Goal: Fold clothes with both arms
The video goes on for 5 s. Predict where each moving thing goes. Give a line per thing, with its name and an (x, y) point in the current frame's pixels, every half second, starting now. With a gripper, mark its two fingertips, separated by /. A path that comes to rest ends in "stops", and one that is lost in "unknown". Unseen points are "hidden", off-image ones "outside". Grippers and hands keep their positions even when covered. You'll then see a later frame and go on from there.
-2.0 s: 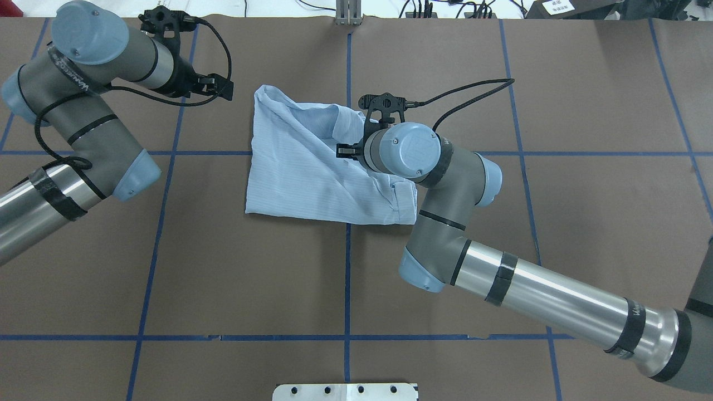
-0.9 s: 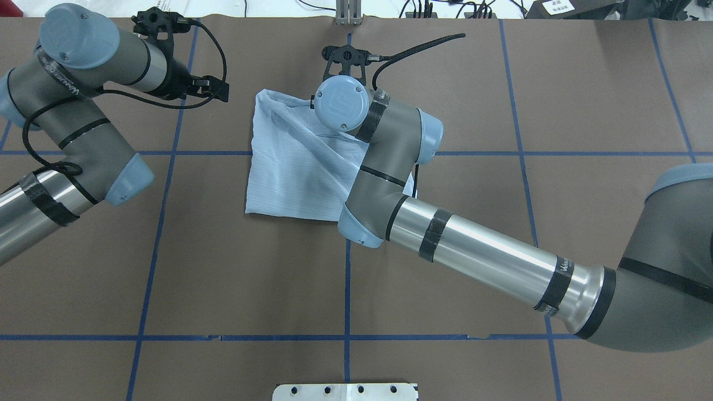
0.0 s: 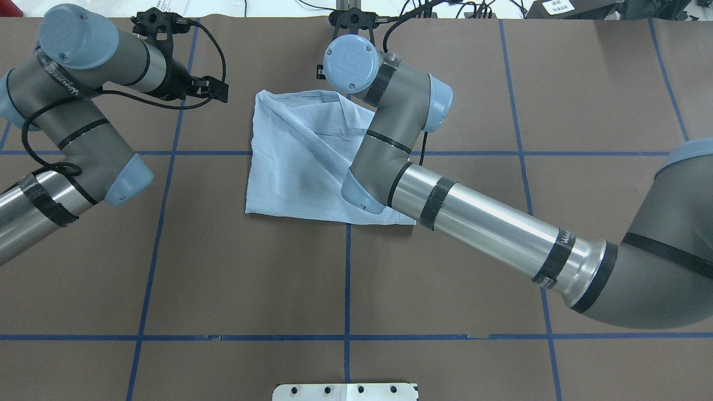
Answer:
robot's right gripper: (342, 78)/(362, 79) (327, 114)/(365, 116) (348, 116)/(385, 115) (376, 85)/(413, 79) (336, 89)/(374, 92) (322, 104)/(357, 111) (329, 107)/(344, 111) (340, 105)/(340, 105) (352, 89)/(352, 89) (375, 85)/(377, 85) (354, 81)/(375, 85)

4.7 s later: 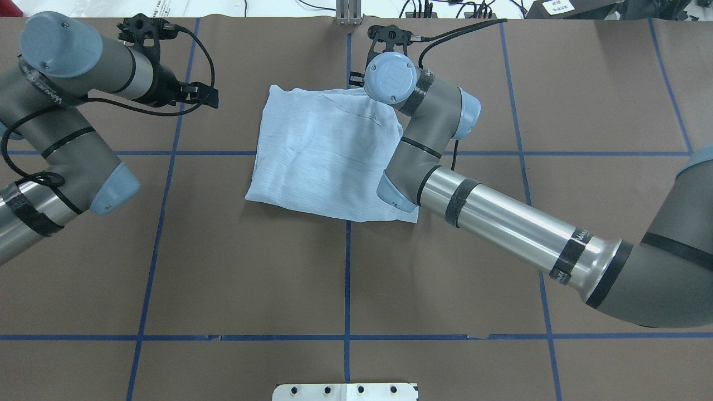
robot's left gripper: (178, 101)/(216, 104) (174, 101)/(213, 105) (122, 109)/(165, 120) outside/(37, 127) outside outside outside outside stops
robot's right gripper: (373, 85)/(378, 85) (345, 78)/(378, 83) (393, 73)/(436, 74) (532, 77)/(580, 68) (682, 113)/outside outside outside outside stops

